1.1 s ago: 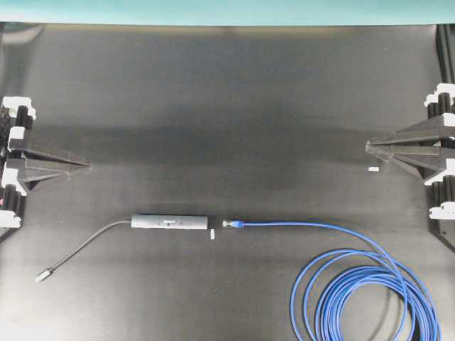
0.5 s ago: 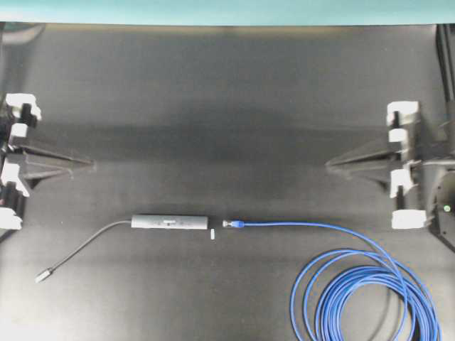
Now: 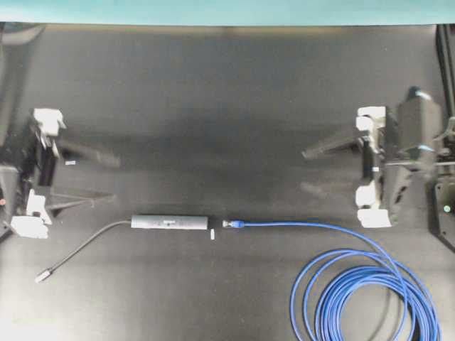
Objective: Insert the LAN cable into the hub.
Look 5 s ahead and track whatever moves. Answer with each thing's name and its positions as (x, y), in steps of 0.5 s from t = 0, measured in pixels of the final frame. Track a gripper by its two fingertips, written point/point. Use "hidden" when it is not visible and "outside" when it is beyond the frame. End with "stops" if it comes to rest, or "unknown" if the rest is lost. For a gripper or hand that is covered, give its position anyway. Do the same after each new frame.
silver USB hub: (169, 222) (169, 222) (169, 222) (169, 222) (164, 218) (157, 211) (150, 205) (150, 205) (150, 205) (156, 209) (169, 212)
robot's left gripper: (124, 153)/(116, 193) (151, 180)/(146, 217) (174, 198)/(170, 231) (179, 208)/(176, 240) (181, 221)/(179, 236) (177, 207)/(175, 224) (167, 193)/(166, 211) (168, 193)/(166, 210) (167, 194)/(166, 211) (173, 199)/(172, 217) (188, 204)/(186, 222)
robot's right gripper: (301, 188)/(302, 149) (279, 200)/(282, 151) (279, 198)/(283, 150) (279, 198)/(283, 151) (279, 199)/(284, 152) (271, 216)/(274, 170) (247, 233)/(250, 191) (242, 243)/(243, 210) (243, 237)/(243, 230) (238, 227)/(238, 220) (229, 218)/(229, 211)

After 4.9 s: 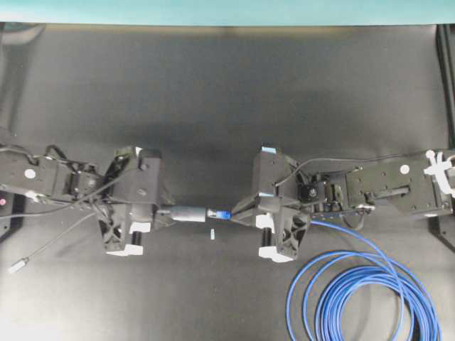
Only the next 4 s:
silver USB hub: (168, 212) (169, 212) (170, 211) (171, 210) (173, 210) (177, 211) (180, 212) (182, 212) (184, 211)
robot's left gripper: (187, 204)/(185, 221) (189, 203)/(187, 220) (190, 202)/(188, 220) (193, 199)/(191, 217) (197, 201)/(195, 219) (208, 203)/(205, 221) (211, 204)/(209, 221) (220, 203)/(217, 221) (217, 202)/(215, 220)

